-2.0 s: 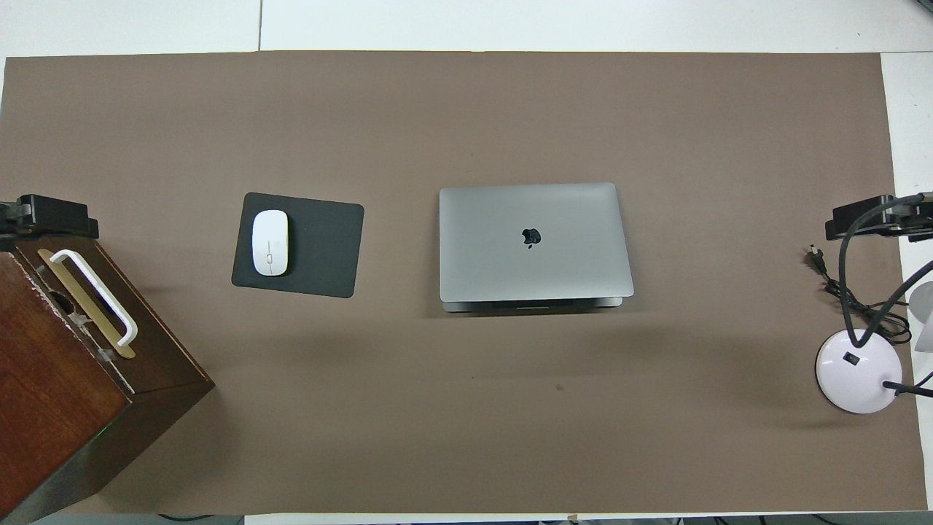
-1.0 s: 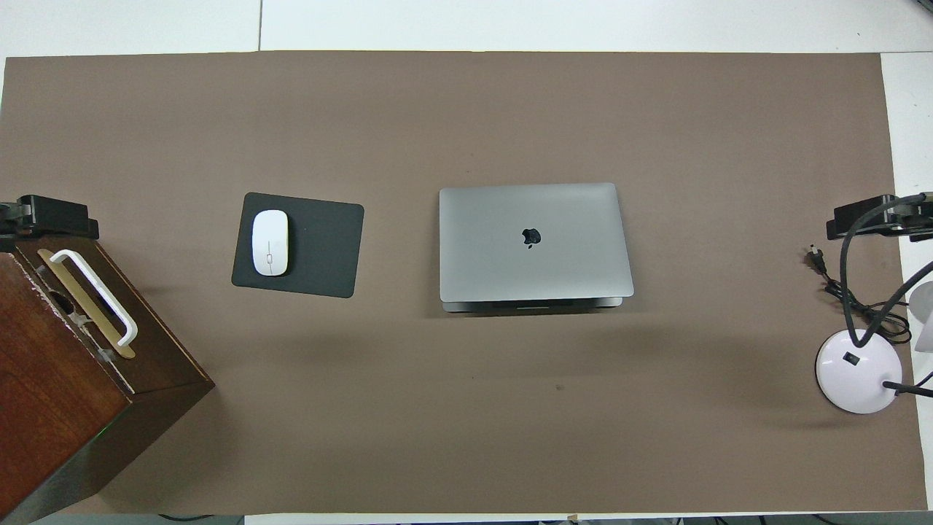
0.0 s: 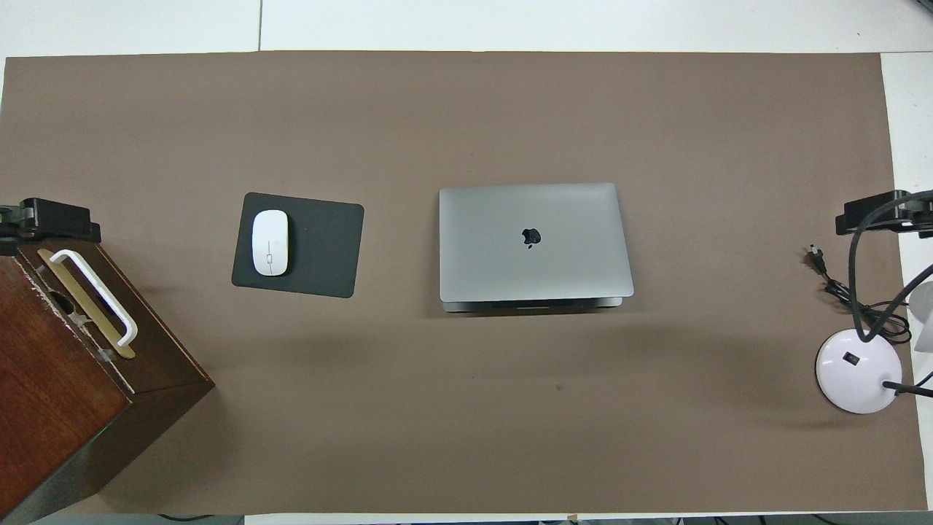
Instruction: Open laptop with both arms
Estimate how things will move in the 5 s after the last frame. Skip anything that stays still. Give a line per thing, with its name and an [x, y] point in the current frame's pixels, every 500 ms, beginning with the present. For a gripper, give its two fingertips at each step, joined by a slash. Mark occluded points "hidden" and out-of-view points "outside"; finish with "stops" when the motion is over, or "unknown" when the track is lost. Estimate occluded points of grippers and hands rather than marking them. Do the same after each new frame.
robot's left gripper: [90, 233]/[10, 246] [85, 215]/[5, 228] [67, 205]/[46, 209] [42, 185]/[41, 185] [59, 172]/[58, 172] [141, 177]/[140, 177] [251, 209]/[251, 209] [327, 255]/[326, 254] [368, 293]/[368, 293] [403, 319]/[402, 318] [419, 326]/[419, 326]
robot's right gripper: [921, 228]/[843, 225] [922, 227]/[843, 225] [921, 225]/[843, 226] [932, 219]/[853, 222] [932, 219]/[853, 221] [932, 219]/[853, 221] [901, 220]/[829, 208] [807, 232]/[751, 207] [681, 262]/[632, 233] [625, 276]/[585, 242] [593, 294]/[561, 257]

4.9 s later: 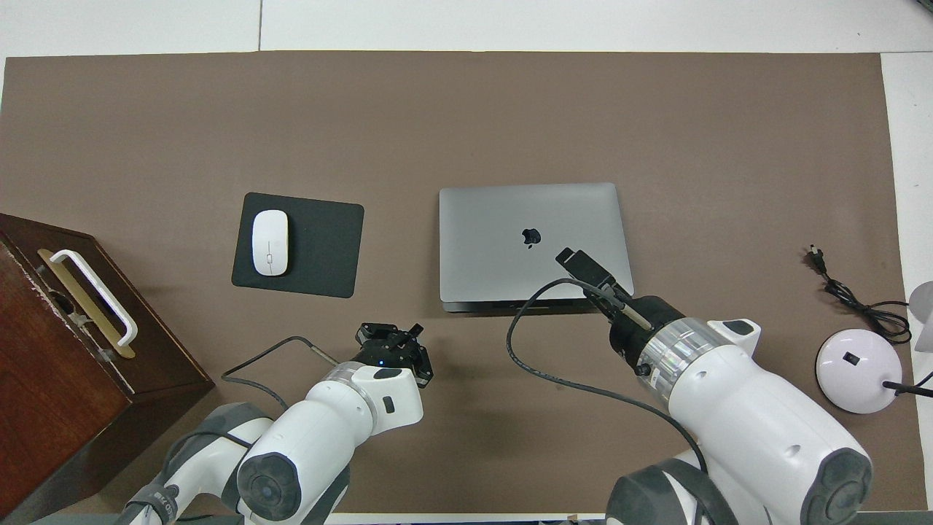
robot's left gripper: [419, 327]/[418, 326] [431, 326]/[431, 325] [438, 318]/[438, 318] [442, 303]/[441, 303] [444, 294]/[444, 294] [447, 290]/[446, 290] stops
robot's right gripper: [595, 292]/[563, 255] [583, 305]/[564, 258] [573, 310]/[555, 265] [554, 306]/[538, 270] [557, 312]/[537, 268] [555, 309]/[536, 267] [554, 306]/[535, 266] [553, 305]/[534, 264] [548, 296]/[529, 255] stops

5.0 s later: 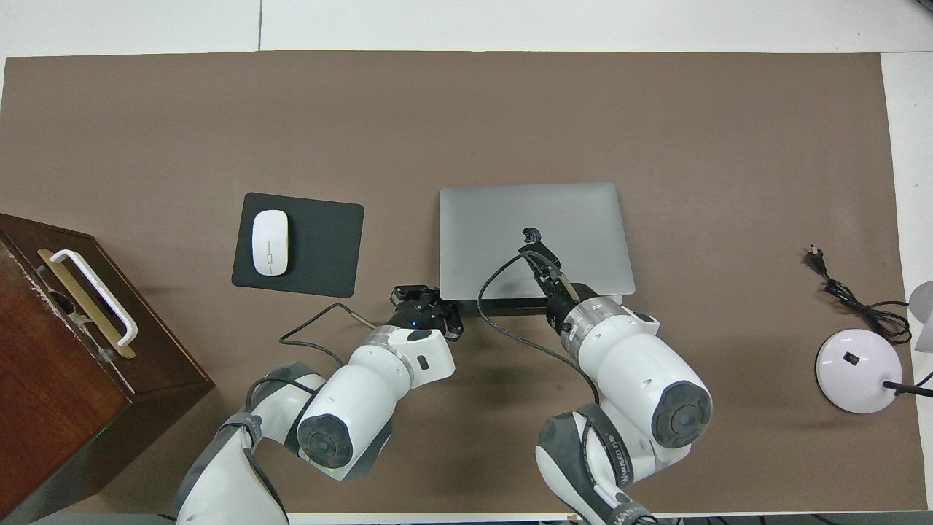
robot's right gripper: [543, 290]/[525, 249] [541, 288]/[522, 247] [532, 281]/[511, 236] [532, 263]/[509, 216] [541, 247]/[517, 197] [552, 227]/[526, 176] [558, 209]/[531, 155] [570, 194]/[542, 139] [587, 180]/[558, 126] [593, 174]/[564, 120] [598, 167]/[568, 113]

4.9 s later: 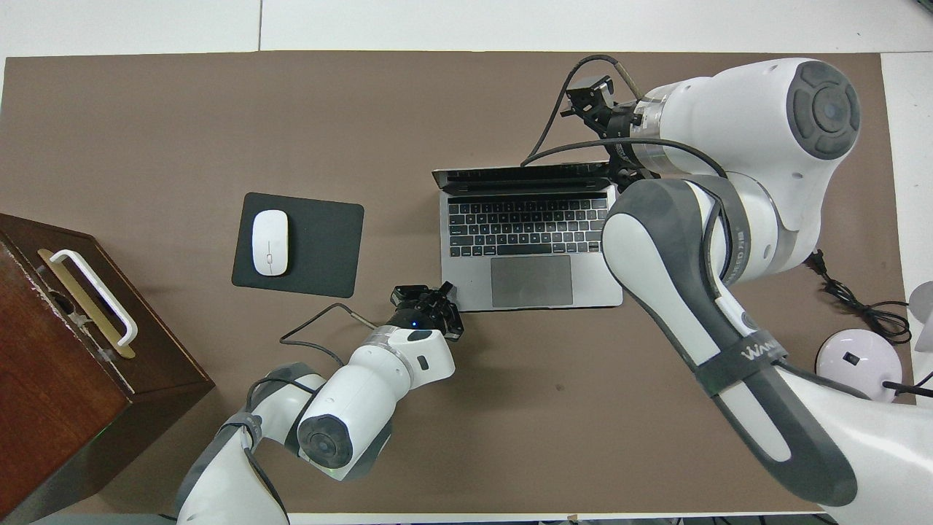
robot's left gripper: [449, 283]/[449, 283] [449, 283]/[449, 283] [449, 283]/[449, 283] [449, 283]/[449, 283] [454, 280]/[453, 279] [457, 271]/[457, 271] [427, 273]/[427, 272] [349, 251]/[348, 251] [252, 236]/[252, 236] [129, 220]/[107, 221] [110, 212]/[35, 227]
robot's right gripper: [598, 167]/[568, 113] [598, 165]/[567, 110] [609, 170]/[573, 119] [691, 185]/[641, 138] [795, 185]/[726, 167] [868, 174]/[792, 175] [912, 173]/[836, 176] [916, 179]/[839, 182] [913, 186]/[834, 188] [912, 189]/[834, 191] [915, 197]/[838, 198]

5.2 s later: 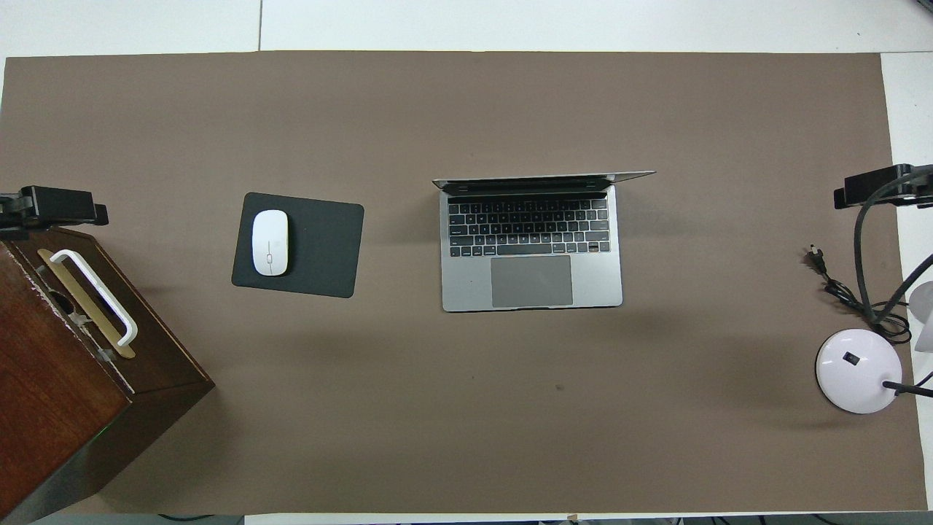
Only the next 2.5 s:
robot's left gripper: [96, 213]/[20, 229] [64, 212]/outside [85, 209]/[8, 226] [99, 234]/[22, 248] stops
robot's right gripper: [920, 197]/[842, 198] outside/[865, 199] outside/[866, 199] outside/[853, 213] stops

